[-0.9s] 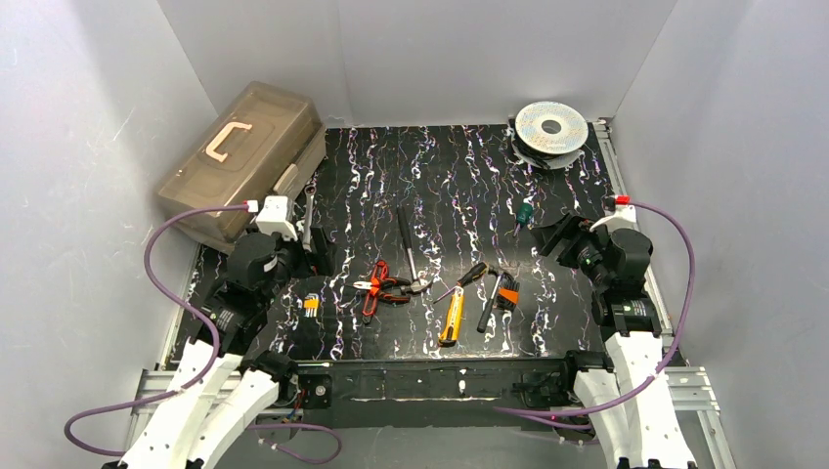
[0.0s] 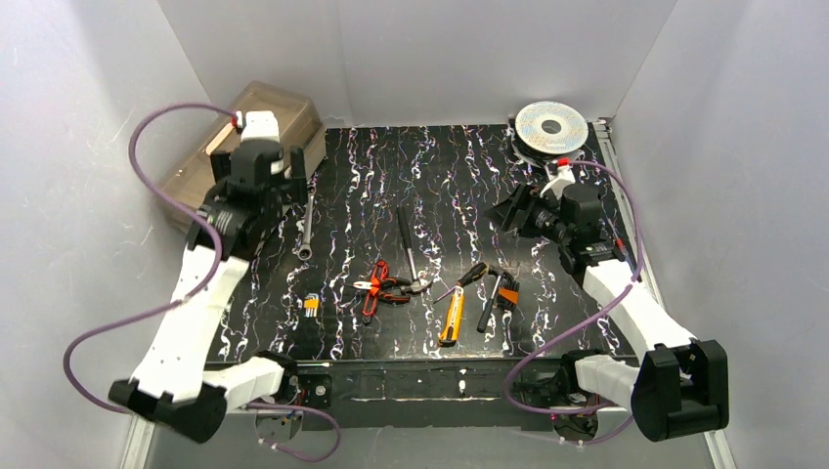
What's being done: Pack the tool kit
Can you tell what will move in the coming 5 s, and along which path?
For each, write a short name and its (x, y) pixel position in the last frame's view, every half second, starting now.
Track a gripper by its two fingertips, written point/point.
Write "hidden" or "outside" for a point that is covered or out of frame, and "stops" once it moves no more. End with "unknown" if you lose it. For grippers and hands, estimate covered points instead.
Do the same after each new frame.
translucent brown toolbox: (242, 168) (242, 168) (242, 168) (242, 168) (240, 168) (238, 168) (236, 168) (238, 168) (245, 170) (282, 180) (321, 194)
silver wrench: (307, 222) (307, 222) (307, 222) (307, 222) (307, 222) (307, 222) (307, 222) (307, 222) (307, 222) (331, 229) (373, 237)
robot's left gripper: (238, 185)/(288, 181) (227, 179)/(270, 178) (241, 161)/(281, 164) (255, 158)/(278, 158) (282, 166)/(305, 164) (272, 163)/(299, 159) (214, 104)/(215, 104) (179, 141)/(180, 140) (177, 142)/(178, 142) (232, 140)/(233, 139) (281, 184)/(282, 183)

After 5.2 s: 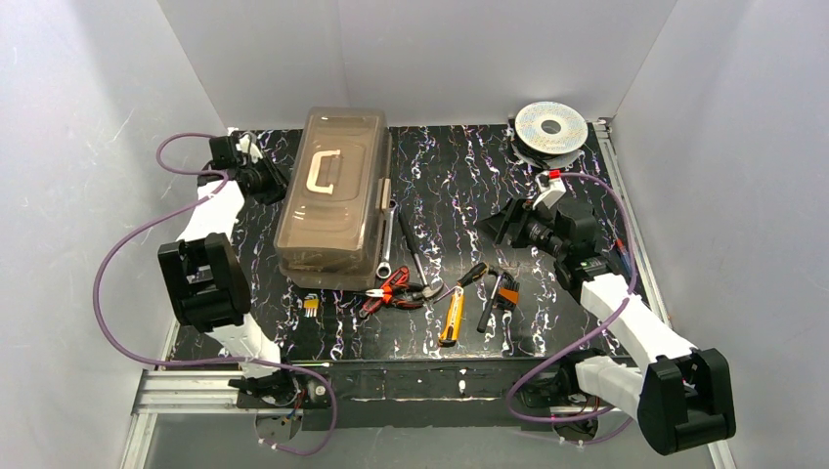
translucent brown toolbox: (334, 198) (363, 199) (376, 200) stops
silver wrench: (387, 240) (413, 244) (424, 246) stops
black-handled claw hammer: (416, 255) (435, 265) (446, 268) stops
red-handled cutters: (383, 291) (402, 297) (411, 299) stops
orange and black pliers: (394, 295) (412, 302) (420, 304) stops
robot's left gripper: (293, 193)/(297, 190) (316, 204)/(332, 192) (293, 196)/(317, 175) (290, 194)/(315, 175) (313, 217)/(339, 203) (317, 217)/(342, 205) stops
robot's right gripper: (475, 222)/(496, 223) (455, 234)/(476, 235) (445, 215)/(464, 220) (431, 201)/(440, 213) (420, 196)/(425, 210) (420, 197)/(421, 201) (416, 190)/(418, 206) (417, 187)/(416, 199) (418, 187)/(417, 199) (421, 191)/(425, 203) (426, 186)/(432, 200)

